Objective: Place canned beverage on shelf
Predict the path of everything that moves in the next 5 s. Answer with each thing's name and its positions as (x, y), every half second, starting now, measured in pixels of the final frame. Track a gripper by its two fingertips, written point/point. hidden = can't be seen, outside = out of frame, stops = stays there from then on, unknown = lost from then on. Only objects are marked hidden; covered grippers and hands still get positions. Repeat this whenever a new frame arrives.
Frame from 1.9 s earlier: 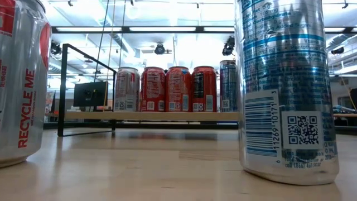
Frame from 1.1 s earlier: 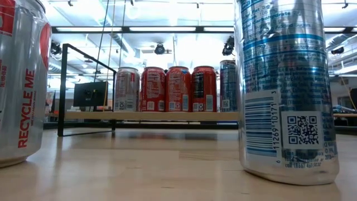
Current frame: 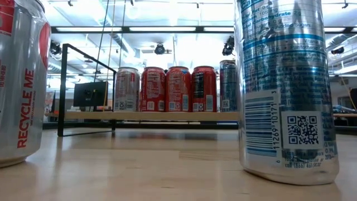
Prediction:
slim blue and silver can: (285, 79) (285, 79) (274, 79) (264, 56) (253, 33) (247, 35) (244, 53) (241, 71) (241, 76) stops
robot's right gripper: outside outside/(221, 28) (256, 13)/(218, 46) (247, 20)/(223, 42) outside/(226, 2) (241, 18)/(227, 29) (237, 43)/(226, 49) (236, 57)/(228, 61) (237, 58)/(229, 63) (235, 49)/(228, 54) (224, 21)/(220, 29)

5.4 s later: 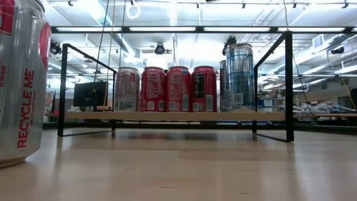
silver Diet Coke can: (8, 80) (8, 80) (8, 80) (8, 80) (8, 80) (8, 80) (8, 80) (8, 80) (14, 80) (21, 81) (33, 80)
robot's left gripper: outside outside outside outside (99, 21)/outside (113, 30)/outside (136, 34)/outside (97, 17)/outside (73, 49)/outside (71, 77)/outside (72, 88)/(24, 81)
robot's right gripper: outside/(207, 3) outside outside outside outside outside outside outside stops

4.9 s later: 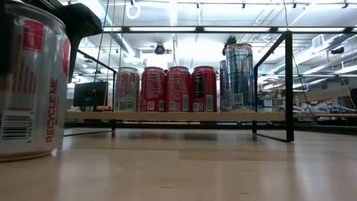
silver Diet Coke can: (27, 82) (54, 75) (80, 68) (103, 66) (107, 77) (108, 82) stops
robot's left gripper: (75, 86)/(21, 78) (76, 72)/(36, 64) (108, 46)/(87, 41) (121, 66)/(109, 64) (118, 81)/(111, 79) (122, 81)/(115, 78) (124, 80)/(115, 77) (124, 73)/(109, 74) (125, 69)/(108, 73) (136, 37)/(129, 28) (86, 5)/outside
robot's right gripper: outside outside outside (216, 1)/(211, 5) (216, 6)/(211, 8) stops

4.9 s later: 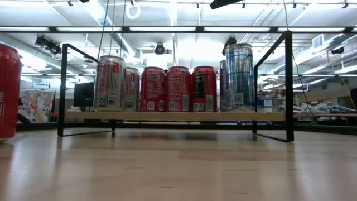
orange-red soda can: (1, 92) (1, 92) (1, 92) (1, 92) (1, 92) (1, 92) (1, 92) (1, 92) (2, 93) (17, 82) (85, 32)
robot's left gripper: (97, 11)/outside (40, 36)/outside (22, 42)/outside (29, 31)/(1, 9) (38, 25)/(32, 8) (21, 52)/(22, 33) (14, 58)/(11, 39) (9, 69)/outside (12, 81)/outside (23, 77)/(9, 69) (104, 39)/(94, 12)
robot's right gripper: (216, 7)/(211, 9) outside/(206, 1) outside/(206, 1) outside/(206, 1) outside/(206, 1) outside outside outside outside (222, 1)/(216, 4) (225, 2)/(218, 5)

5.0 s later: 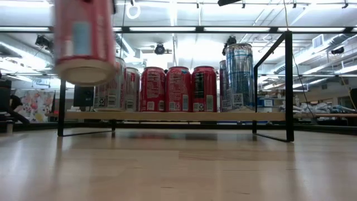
orange-red soda can: (85, 32) (150, 49) (172, 60) (173, 67) (173, 75) (174, 83) stops
robot's left gripper: (104, 39)/(94, 12) (163, 44)/(144, 39) (179, 51)/(170, 51) (169, 73)/(166, 70) (176, 77)/(176, 75) (178, 78)/(179, 75) (178, 79)/(180, 73) (177, 74)/(178, 69) (184, 34)/(188, 21) outside (58, 0)/outside
robot's right gripper: (225, 2)/(218, 5) (244, 10)/(238, 13) (260, 1)/(252, 7) outside/(253, 4) outside/(254, 5) outside/(253, 5) outside/(253, 4) outside/(252, 3) outside/(252, 3) outside/(251, 1) outside

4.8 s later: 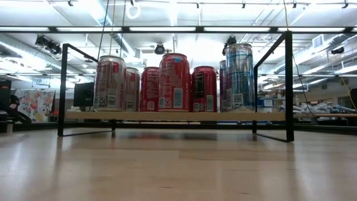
robot's left gripper: (86, 2)/outside outside outside outside (9, 11)/outside outside outside outside (51, 81)/outside (135, 58)/(110, 56) (150, 65)/(129, 62)

